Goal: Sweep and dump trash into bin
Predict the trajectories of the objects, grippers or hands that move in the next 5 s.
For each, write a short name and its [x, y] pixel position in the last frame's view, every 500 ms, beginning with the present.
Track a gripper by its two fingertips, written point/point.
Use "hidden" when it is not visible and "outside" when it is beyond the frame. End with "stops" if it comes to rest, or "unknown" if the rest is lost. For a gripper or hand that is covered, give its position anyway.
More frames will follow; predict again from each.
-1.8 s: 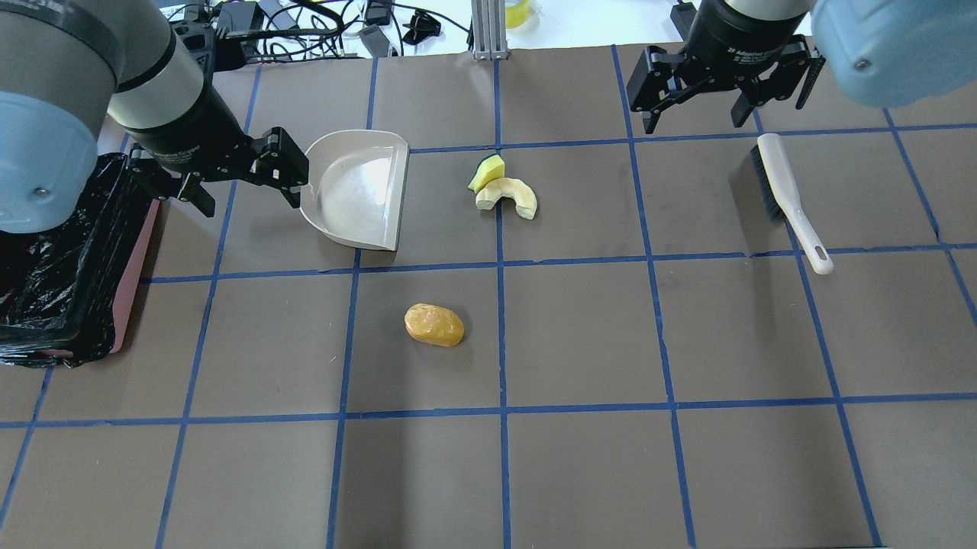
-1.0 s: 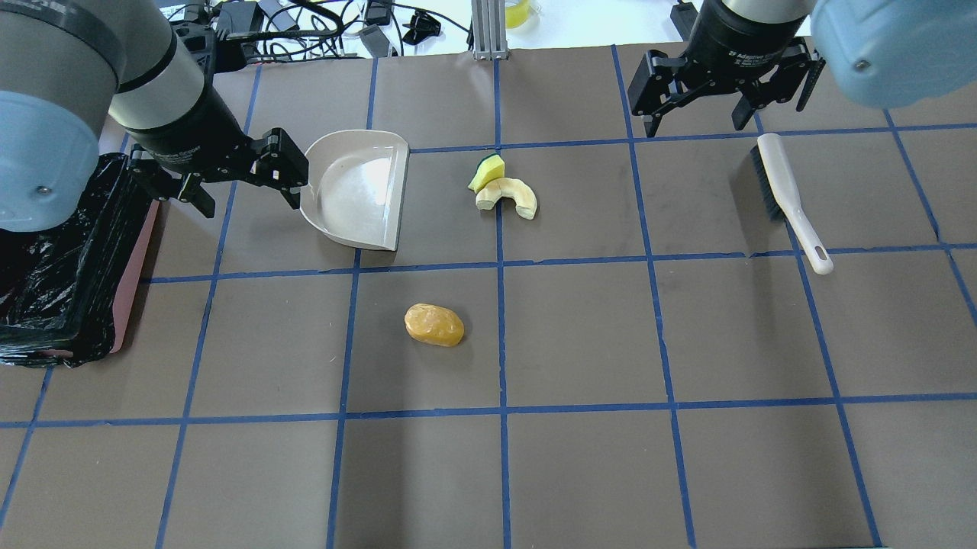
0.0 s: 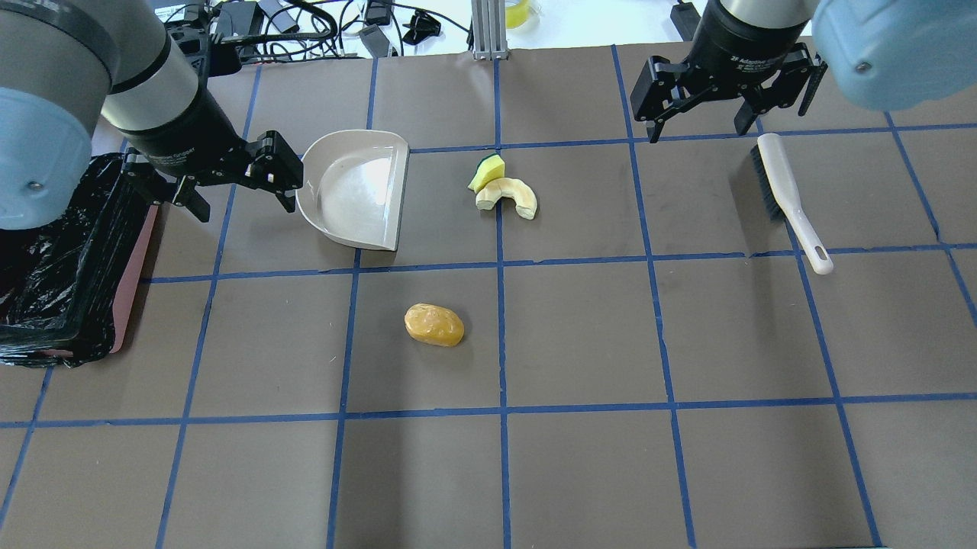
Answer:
white hand brush with black bristles: [789, 197] [789, 197] [789, 197] [789, 197] [789, 197] [789, 197] [789, 197] [789, 197] [792, 194] [760, 192] [685, 196]
robot's left gripper: [214, 217]/[291, 208] [213, 218]/[291, 208] [207, 217]/[285, 207] [163, 195]/[234, 166] [183, 169]/[230, 122] [223, 157]/[247, 107] [251, 163]/[263, 116] [253, 179]/[264, 135] [245, 159]/[257, 113] [252, 182]/[260, 138] [251, 195]/[256, 154]
robot's right gripper: [654, 137]/[734, 131] [653, 138]/[733, 132] [653, 136]/[733, 130] [742, 132]/[817, 118] [793, 157]/[854, 144] [788, 223]/[845, 219] [784, 250]/[840, 247] [788, 252]/[831, 250] [800, 253]/[817, 252] [801, 238]/[819, 237] [713, 229]/[731, 228]

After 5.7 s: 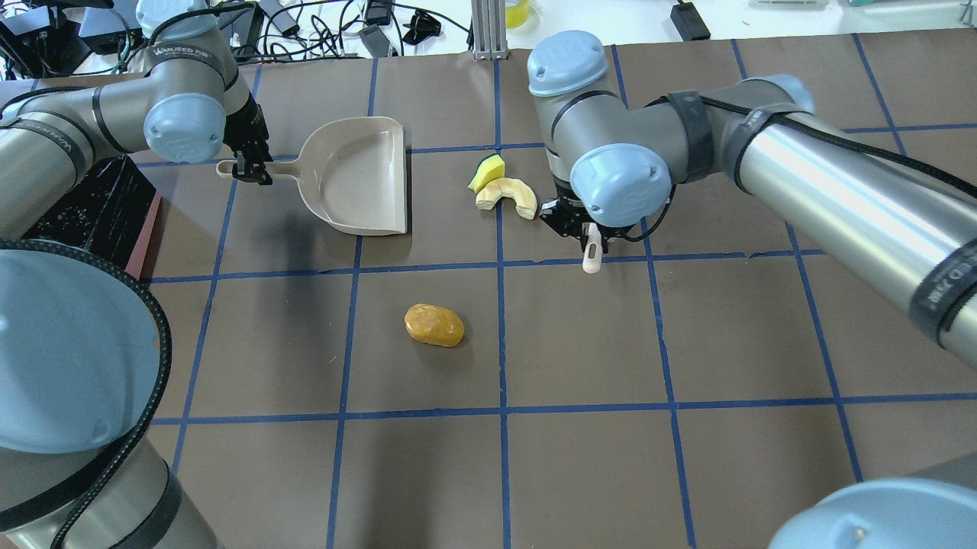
beige dustpan: [344, 175] [349, 180] [355, 185] stops
white hand brush with black bristles: [586, 201] [549, 208] [512, 215] [463, 210] [421, 198] [414, 191] [411, 185] [407, 181] [415, 180] [454, 192] [455, 192]
yellow and green sponge: [487, 172] [477, 166] [467, 160] [440, 151] [411, 143] [411, 140] [413, 137] [388, 143] [392, 140] [438, 154] hidden
curved croissant: [508, 197] [491, 191] [473, 186] [430, 183] [376, 191] [362, 199] stops
robot's left gripper: [266, 184]/[268, 168] [282, 181]/[285, 165] [281, 186]/[285, 171] [283, 185]/[286, 170] [287, 185]/[289, 170] [289, 186]/[291, 171] [289, 185]/[291, 170] [289, 185]/[291, 170] [288, 183]/[290, 168] [284, 179]/[287, 163] [279, 181]/[282, 166]
robot's right gripper: [590, 248]/[607, 249] [529, 267]/[545, 268] [510, 270]/[526, 270] [455, 265]/[470, 265] [409, 248]/[424, 252] [400, 241]/[415, 247] [386, 233]/[400, 240] [382, 231]/[397, 238] [398, 232]/[414, 237] [446, 246]/[462, 249] [441, 245]/[457, 249]

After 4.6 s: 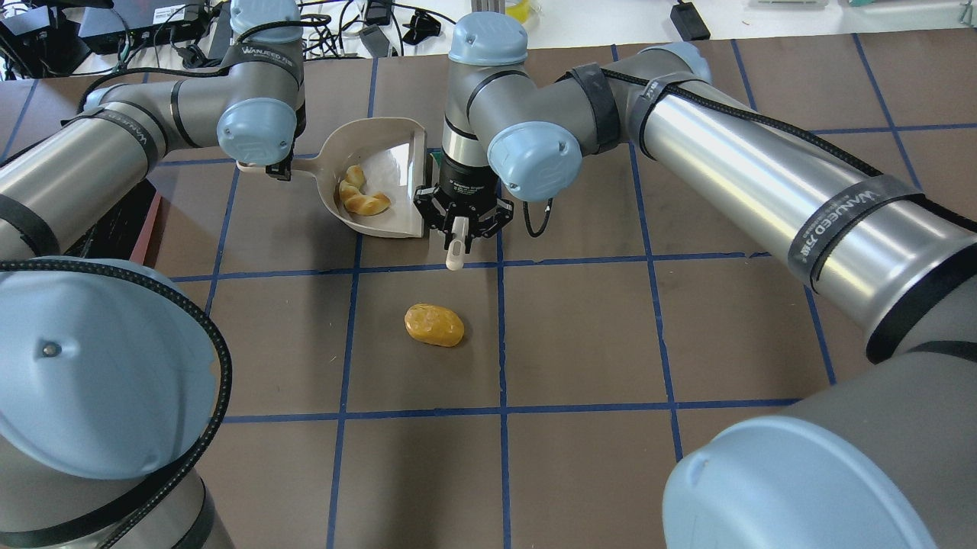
beige dustpan: [362, 177] [358, 180] [353, 178] [351, 177] [344, 176] [338, 186] [344, 191] [354, 190] [368, 187] stops
white hand brush with black bristles: [458, 194] [455, 191] [457, 184] [471, 182] [490, 182] [500, 180] [496, 176] [496, 177] [495, 177] [490, 176] [474, 172]
curved croissant: [360, 194] [356, 197] [353, 198] [353, 197] [341, 196] [328, 205] [335, 207] [346, 207] [360, 205] stops
robot's left gripper: [284, 178]/[286, 163] [278, 182]/[280, 167] [276, 189]/[277, 174] [274, 188]/[276, 173] [258, 173]/[262, 157] [250, 171]/[254, 156] [255, 174]/[260, 160] [268, 174]/[273, 159] [286, 172]/[290, 157] stops
robot's right gripper: [448, 246]/[464, 249] [440, 244]/[456, 249] [441, 237]/[457, 241] [462, 236]/[478, 239] [491, 240]/[507, 241] [496, 234]/[513, 235] [489, 230]/[506, 232] [489, 231]/[506, 233] [489, 232]/[506, 233] [483, 232]/[500, 233] [467, 227]/[485, 228]

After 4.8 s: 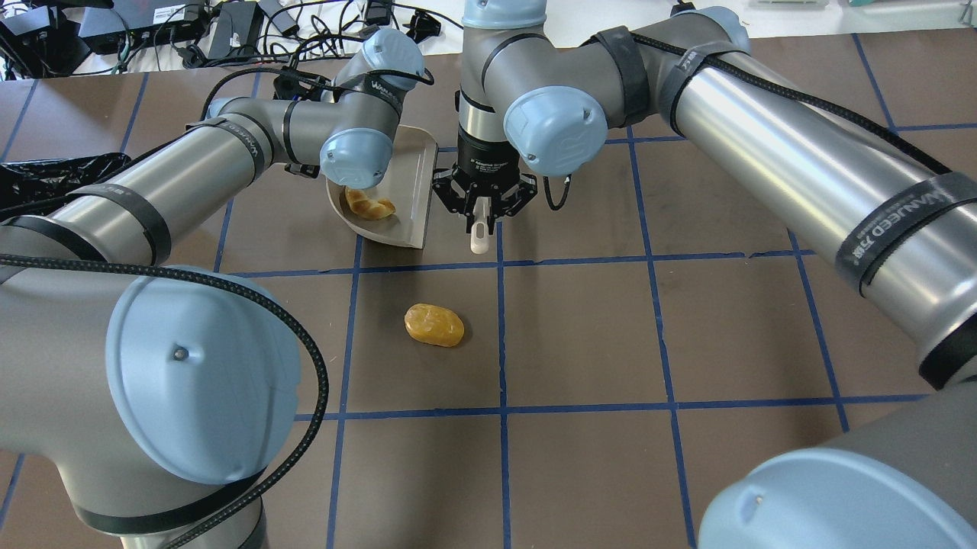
white hand brush with black bristles: [478, 174] [467, 170] [445, 166] [435, 179] [435, 201] [429, 214] [425, 234] [424, 241] [424, 251] [434, 242] [482, 218]
yellow and green sponge: hidden [447, 140] [419, 141] [409, 155] [416, 174] [416, 180] [400, 190] [403, 198] [405, 203] stops
robot's right gripper: [471, 229]/[488, 231] [462, 223]/[479, 225] [444, 221]/[460, 224] [436, 234]/[451, 237] [423, 247]/[437, 255] [406, 250]/[420, 260] [397, 266]/[411, 278] [386, 267]/[398, 282] [373, 268]/[383, 284] [392, 256]/[402, 272] [435, 232]/[445, 248]

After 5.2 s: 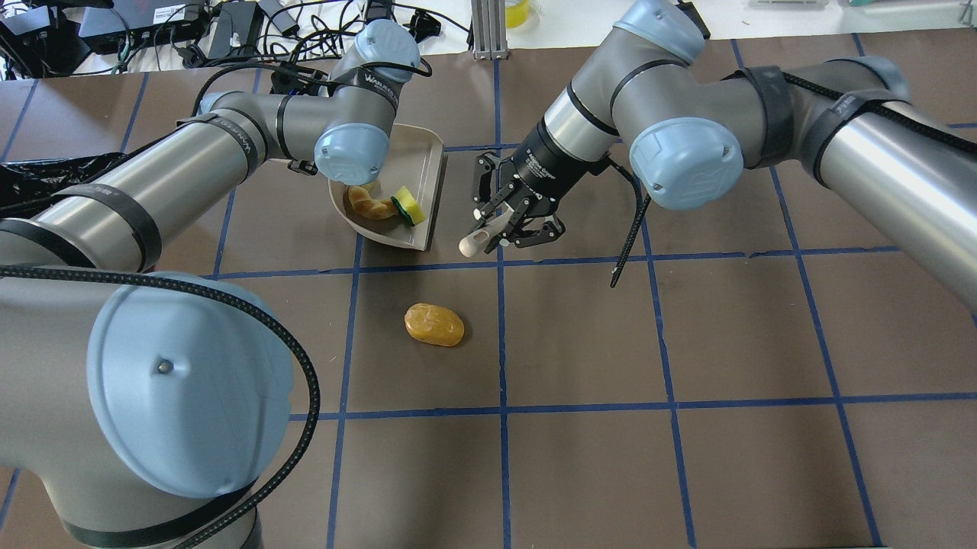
beige dustpan: [377, 183] [363, 190] [330, 205] [320, 250] [327, 283] [330, 304] [338, 307] [340, 306] [340, 302] [341, 298] [343, 290]
white hand brush with black bristles: [511, 209] [537, 239] [535, 287] [542, 324] [538, 348] [518, 377] [487, 382] [471, 381] [433, 362] [389, 329] [374, 315]
yellow and green sponge: [408, 206] [392, 213] [358, 229] [352, 270] [361, 301] [362, 322] [373, 325] [376, 324] [372, 318] [359, 306] [349, 300]
curved croissant: [368, 201] [353, 207] [320, 220] [311, 267] [321, 304] [326, 327] [336, 331] [339, 331] [339, 328] [337, 323] [331, 312]
orange-brown potato: [433, 325] [433, 325] [433, 325] [433, 325] [433, 325] [433, 325] [433, 325] [433, 324] [421, 305] [386, 253] [361, 249]
robot's left gripper: [292, 168]/[297, 153] [283, 170]/[289, 155] [239, 184]/[246, 169] [223, 234]/[231, 218] [227, 280]/[233, 262] [230, 300]/[234, 282] [243, 308]/[246, 289] [244, 307]/[248, 288] [245, 302]/[248, 284] [245, 298]/[249, 280] [246, 292]/[250, 274]
robot's right gripper: [469, 235]/[482, 249] [517, 277]/[533, 286] [516, 333]/[534, 340] [533, 373]/[551, 379] [533, 392]/[551, 398] [499, 421]/[516, 431] [455, 421]/[471, 432] [440, 423]/[456, 434] [398, 406]/[413, 416] [358, 386]/[375, 393] [349, 373]/[365, 378]

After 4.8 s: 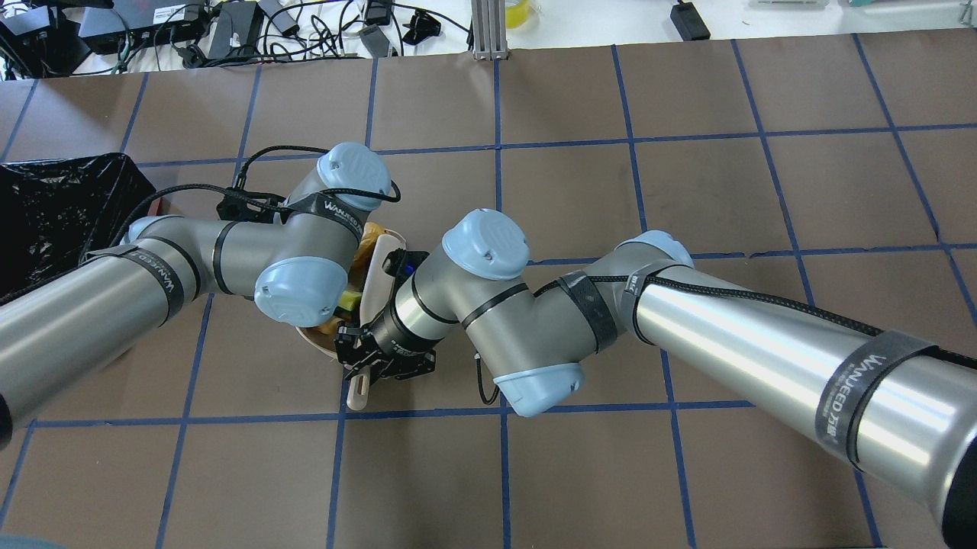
beige dustpan: [342, 293] [346, 286] [352, 279] [358, 270] [359, 258] [329, 224] [249, 172] [98, 148] [19, 153] [6, 174] [5, 183]
white hand brush with black bristles: [372, 316] [377, 313] [403, 309] [439, 304] [493, 296] [575, 275] [658, 243] [727, 226] [769, 194] [784, 177] [789, 189]
yellow and green sponge: [348, 302] [349, 295] [363, 284] [376, 273] [379, 261] [346, 227] [262, 173] [104, 147] [18, 153] [2, 171] hidden
curved croissant: [330, 314] [334, 307] [341, 304] [349, 294] [352, 281] [320, 250] [236, 201] [79, 180] hidden hidden hidden
orange-brown potato: [363, 249] [358, 249] [365, 244] [374, 234] [378, 221] [347, 186] [264, 130] [111, 103] [25, 108] [5, 137] [0, 157]
robot's left gripper: [246, 293]/[249, 275] [251, 289]/[254, 270] [263, 282]/[265, 264] [269, 276]/[271, 257] [272, 266]/[275, 248] [245, 238]/[249, 219] [157, 179]/[163, 160] outside outside outside outside
robot's right gripper: [348, 374]/[365, 380] [354, 373]/[370, 378] [376, 372]/[393, 376] [419, 366]/[437, 369] [477, 361]/[495, 364] [562, 343]/[581, 347] [649, 310]/[670, 313] [744, 293]/[763, 295] [782, 246]/[800, 246] [804, 232]/[821, 231] [805, 249]/[821, 248]

